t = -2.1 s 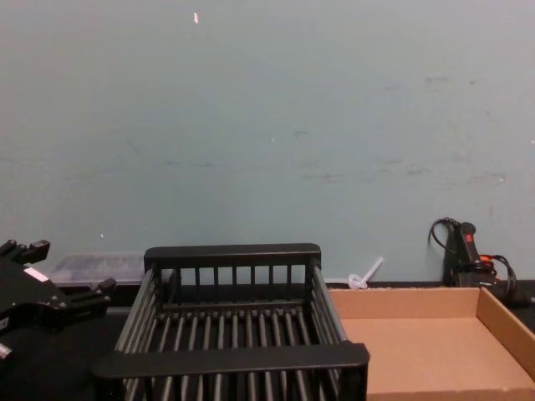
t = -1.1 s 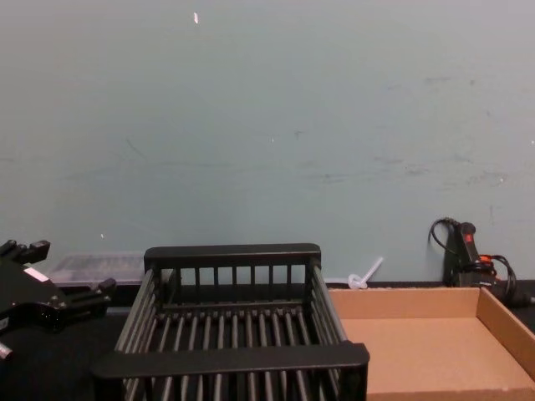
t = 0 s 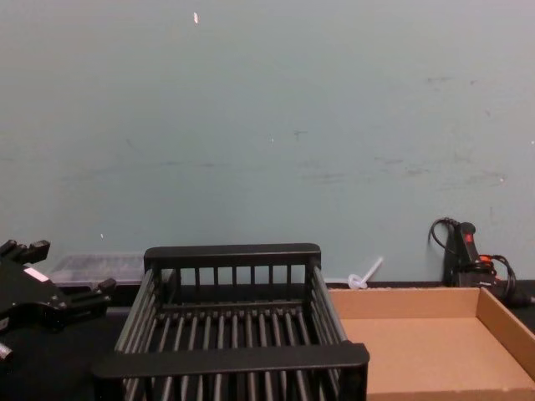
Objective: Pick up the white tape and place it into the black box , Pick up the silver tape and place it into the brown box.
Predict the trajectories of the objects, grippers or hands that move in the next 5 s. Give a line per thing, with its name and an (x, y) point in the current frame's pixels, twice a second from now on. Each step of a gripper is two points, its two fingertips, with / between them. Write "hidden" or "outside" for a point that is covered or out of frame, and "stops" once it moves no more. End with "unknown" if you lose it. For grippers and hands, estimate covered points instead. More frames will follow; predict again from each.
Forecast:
white tape roll: hidden hidden hidden hidden (506, 399) (492, 352) (446, 305) (387, 285) (329, 282) (296, 283) (281, 305)
right gripper: outside outside outside outside outside (514, 328)/(520, 318) (465, 283)/(471, 275) (405, 264)/(412, 256) (347, 259)/(354, 251) (314, 260)/(322, 252) (304, 262)/(316, 250)

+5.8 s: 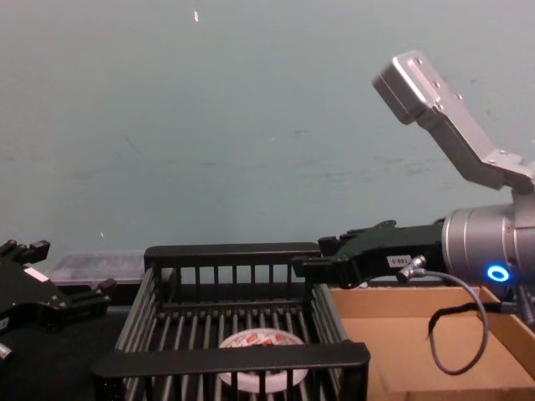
right gripper: (295, 267)/(322, 246) (313, 268)/(346, 241) (331, 268)/(370, 236) (349, 268)/(394, 231) (402, 327)/(440, 303) (434, 377)/(467, 364) (433, 399)/(465, 391) outside outside outside outside

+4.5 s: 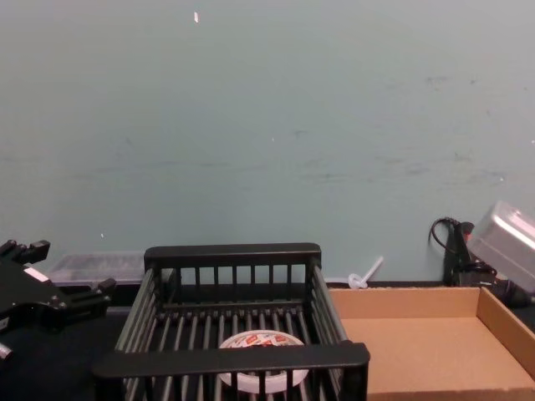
silver tape roll: hidden hidden hidden hidden hidden (437, 374) (455, 312) (457, 311) (462, 341) (465, 358) (465, 358)
right gripper: outside outside outside outside outside (436, 348)/(445, 336) (457, 289)/(464, 278) (461, 288)/(466, 278) (454, 292)/(471, 275) (447, 298)/(478, 270) (441, 302)/(484, 267)

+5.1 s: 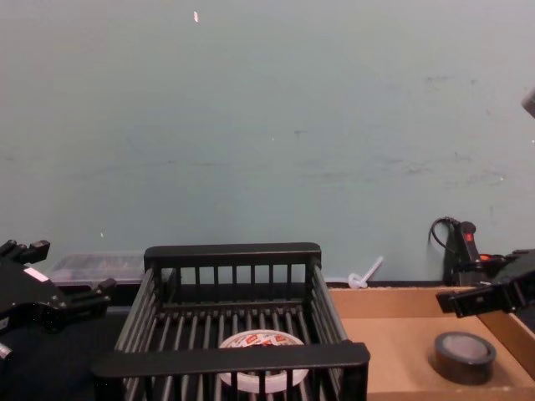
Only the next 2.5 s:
right gripper: (441, 302)/(484, 267) (445, 274)/(499, 237) (484, 291)/(533, 266) (492, 299)/(533, 280) stops

